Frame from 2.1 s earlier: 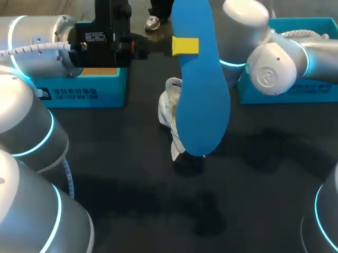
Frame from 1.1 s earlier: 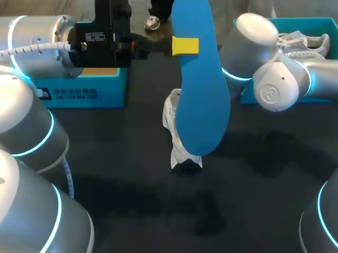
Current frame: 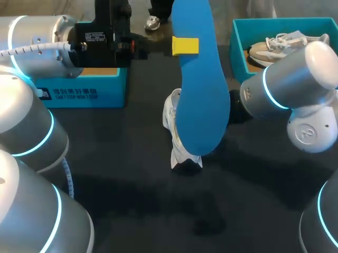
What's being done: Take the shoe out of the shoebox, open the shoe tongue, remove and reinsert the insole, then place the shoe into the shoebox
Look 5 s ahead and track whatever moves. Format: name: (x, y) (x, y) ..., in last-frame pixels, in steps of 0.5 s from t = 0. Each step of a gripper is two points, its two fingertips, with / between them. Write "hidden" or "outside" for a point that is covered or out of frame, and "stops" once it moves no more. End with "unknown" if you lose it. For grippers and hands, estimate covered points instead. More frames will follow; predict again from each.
blue and black insole: (201, 74) (201, 74) (201, 74) (201, 74) (201, 74) (201, 74) (201, 74) (195, 73) (185, 73) (174, 71) (169, 64)
robot's left gripper: (198, 46)/(198, 46) (198, 46)/(198, 46) (198, 46)/(198, 46) (198, 46)/(198, 46) (198, 46)/(198, 46) (198, 46)/(198, 46) (198, 46)/(198, 46) (198, 47)/(198, 47) (184, 60)/(183, 62) (168, 65)/(168, 67) (167, 61)/(166, 63)
robot's right gripper: (189, 125)/(212, 127) (191, 118)/(213, 123) (192, 96)/(211, 108) (202, 77)/(214, 97) (216, 66)/(222, 88) (221, 61)/(224, 83) stops

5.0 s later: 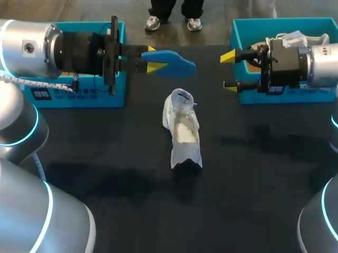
blue and black insole: (169, 64) (171, 66) (163, 78) (160, 86) (164, 89) (177, 86) (188, 83) (194, 79) (195, 81) (196, 84) (193, 86)
robot's left gripper: (167, 61)/(166, 63) (168, 64)/(168, 66) (162, 77)/(162, 79) (157, 92)/(157, 94) (165, 96)/(164, 97) (180, 93)/(180, 94) (192, 93)/(192, 93) (199, 90)/(199, 91) (198, 89)/(194, 95) (191, 80)/(179, 96) (185, 67)/(168, 85)
robot's right gripper: (220, 61)/(223, 83) (221, 61)/(224, 83) (221, 61)/(224, 83) (221, 61)/(223, 83) (215, 64)/(217, 86) (202, 64)/(204, 84) (196, 68)/(198, 79) (196, 71)/(196, 74) (195, 72)/(196, 73) (196, 77)/(197, 78) (196, 79)/(196, 80)

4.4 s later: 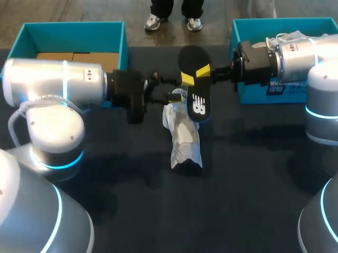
blue and black insole: (196, 83) (194, 85) (192, 87) (190, 89) (188, 89) (186, 89) (187, 87) (188, 87) (191, 87) (195, 87) (199, 86)
robot's left gripper: (192, 82)/(182, 98) (186, 69)/(170, 87) (182, 61)/(160, 79) (185, 51)/(157, 67) (191, 48)/(160, 58) (197, 43)/(164, 47) (203, 43)/(168, 45) (208, 40)/(174, 43) (206, 48)/(173, 57) (193, 47)/(165, 63) (187, 51)/(165, 72)
robot's right gripper: (196, 76)/(197, 77) (196, 79)/(196, 80) (194, 80)/(195, 81) (190, 82)/(190, 83) (187, 83)/(188, 83) (187, 82)/(187, 83) (187, 79)/(187, 80) (188, 79)/(188, 80) (191, 80)/(191, 81) (195, 80)/(195, 81) (199, 77)/(199, 78)

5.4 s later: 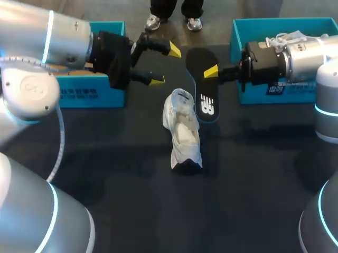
blue and black insole: (203, 84) (204, 84) (202, 85) (193, 92) (189, 98) (185, 97) (184, 97) (184, 98) (183, 99) (183, 99) (180, 103)
robot's left gripper: (179, 55)/(164, 78) (172, 64)/(165, 87) (171, 73)/(169, 96) (180, 72)/(180, 94) (182, 77)/(182, 88) (186, 75)/(186, 86) (186, 78)/(186, 83) (186, 81)/(186, 85) (185, 82)/(185, 84) (184, 83)/(184, 85) (183, 89)/(183, 91)
robot's right gripper: (204, 76)/(204, 77) (205, 76)/(205, 77) (203, 77)/(203, 78) (193, 83)/(193, 84) (189, 89)/(189, 90) (184, 87)/(184, 88) (184, 87)/(184, 88) (184, 87)/(184, 88) (185, 88)/(185, 89) (184, 87)/(185, 92) (193, 78)/(198, 101)

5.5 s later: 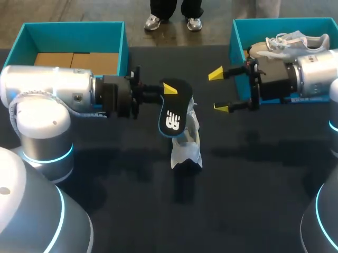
blue and black insole: (175, 108) (175, 108) (175, 108) (175, 109) (175, 111) (175, 114) (168, 113) (164, 112) (167, 115) stops
robot's left gripper: (176, 93)/(176, 95) (176, 94)/(176, 96) (176, 94)/(176, 96) (176, 94)/(176, 96) (176, 94)/(176, 96) (176, 100)/(176, 102) (172, 105)/(172, 107) (171, 109)/(171, 111) (174, 114)/(174, 116) stops
robot's right gripper: (209, 80)/(213, 104) (209, 80)/(214, 105) (209, 80)/(214, 105) (209, 80)/(214, 105) (209, 80)/(214, 105) (209, 81)/(215, 106) (205, 94)/(213, 119) (204, 114)/(212, 140) (200, 120)/(208, 146) (199, 120)/(207, 146) (199, 123)/(209, 146)

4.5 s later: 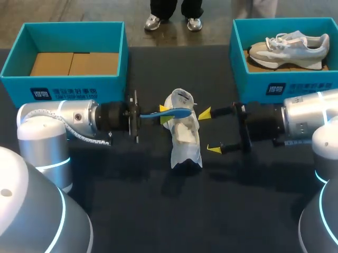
blue and black insole: (167, 113) (167, 113) (167, 113) (168, 115) (173, 118) (176, 121) (178, 122) (179, 124) (180, 126) (181, 127) (183, 128)
robot's left gripper: (174, 113)/(174, 115) (174, 113)/(174, 115) (174, 113)/(174, 115) (174, 113)/(175, 115) (180, 118)/(180, 119) (182, 122)/(182, 124) (182, 122)/(182, 124) (183, 124)/(184, 126) (184, 126)/(184, 128) stops
robot's right gripper: (199, 120)/(207, 146) (199, 123)/(209, 146) (202, 123)/(217, 140) (202, 127)/(217, 137) (211, 137)/(225, 144) (215, 136)/(229, 143) (215, 144)/(227, 142) (211, 149)/(223, 145) stops

